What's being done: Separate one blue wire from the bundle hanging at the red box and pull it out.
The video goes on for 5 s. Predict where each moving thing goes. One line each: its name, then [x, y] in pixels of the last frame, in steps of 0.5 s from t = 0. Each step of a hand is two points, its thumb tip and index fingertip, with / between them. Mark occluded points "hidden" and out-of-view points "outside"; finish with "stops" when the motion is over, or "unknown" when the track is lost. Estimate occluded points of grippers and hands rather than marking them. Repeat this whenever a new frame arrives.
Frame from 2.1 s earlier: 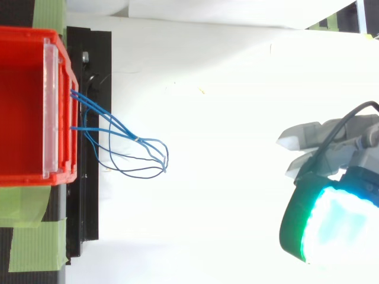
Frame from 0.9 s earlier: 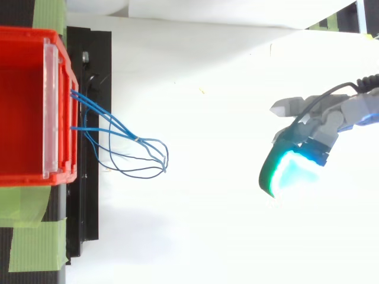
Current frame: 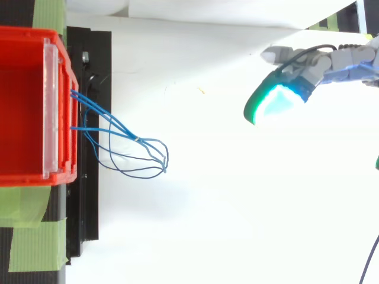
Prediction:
five-fingered robot hand: [378, 161]/[261, 127] [288, 154]/[201, 131] [222, 155]/[157, 134] [195, 167]/[137, 136] [158, 188]/[114, 164] [155, 173]/[112, 152] [153, 158]/[111, 140] [150, 147]/[111, 131] [150, 154]/[118, 138] [148, 160]/[119, 144] [145, 165]/[116, 149]

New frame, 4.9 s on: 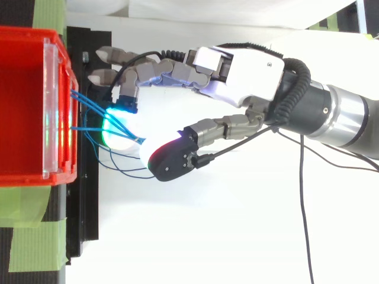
blue wire bundle: [123, 136] [123, 136] [123, 136] [123, 136] [123, 137] [122, 138] [122, 140] [120, 142] [121, 145] [126, 150] [133, 159]
five-fingered robot hand: [146, 164]/[115, 147] [141, 167]/[120, 154] [140, 162]/[120, 151] [141, 161]/[121, 150] [139, 159]/[120, 149] [134, 158]/[117, 150] [131, 158]/[116, 153] [132, 163]/[118, 158] [132, 166]/[119, 162] [133, 170]/[122, 170] [138, 174]/[125, 179]

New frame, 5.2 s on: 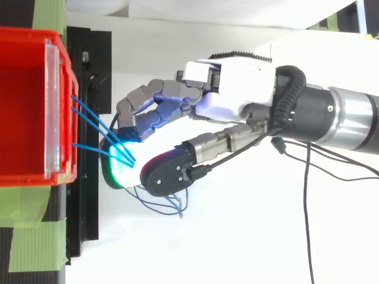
blue wire bundle: [136, 162] [141, 157] [145, 153] [148, 147] [151, 139] [159, 130] [167, 122] [172, 118] [172, 119] stops
five-fingered robot hand: [140, 175]/[127, 183] [144, 167]/[134, 180] [149, 158]/[142, 177] [150, 155]/[146, 174] [153, 154]/[149, 169] [166, 147]/[160, 156] [178, 140]/[171, 142] [188, 137]/[179, 135] [189, 140]/[179, 133] [191, 147]/[179, 133] [193, 153]/[179, 133]

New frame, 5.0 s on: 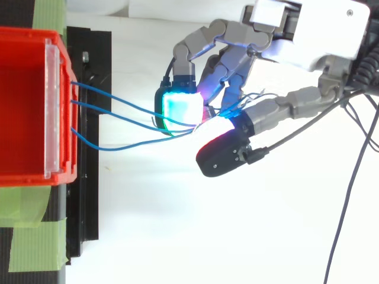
five-fingered robot hand: [193, 153]/[179, 133] [200, 165]/[179, 133] [196, 154]/[180, 133] [191, 143]/[181, 134] [190, 141]/[180, 133] [190, 144]/[178, 131] [191, 147]/[177, 130] [192, 150]/[175, 130] [192, 149]/[175, 131] [189, 143]/[175, 131] [191, 152]/[175, 131]

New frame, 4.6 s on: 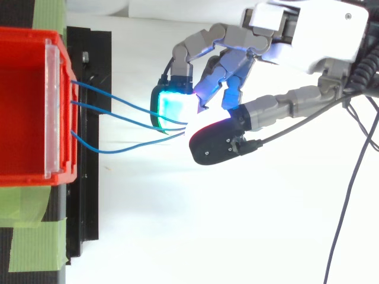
five-fingered robot hand: [188, 142]/[175, 131] [192, 154]/[175, 131] [194, 155]/[175, 132] [192, 147]/[176, 133] [188, 144]/[177, 133] [189, 151]/[177, 133] [188, 144]/[176, 133] [187, 144]/[176, 135] [187, 147]/[175, 136] [190, 152]/[175, 137] [190, 150]/[175, 137]

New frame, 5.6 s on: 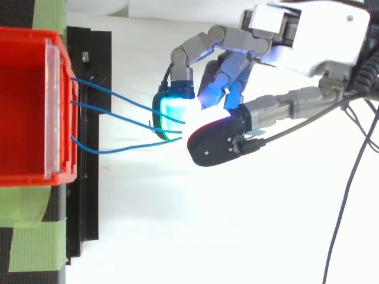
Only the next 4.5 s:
blue wire bundle: [171, 122] [170, 122] [171, 124] [172, 125] [172, 124] [170, 125] [169, 126] [170, 127] [175, 129] [175, 129]
five-fingered robot hand: [186, 143]/[177, 138] [184, 147]/[174, 138] [189, 159]/[172, 140] [192, 163]/[172, 141] [188, 154]/[173, 141] [187, 154]/[173, 142] [187, 159]/[173, 143] [189, 166]/[172, 143] [191, 168]/[171, 143] [191, 162]/[171, 142]

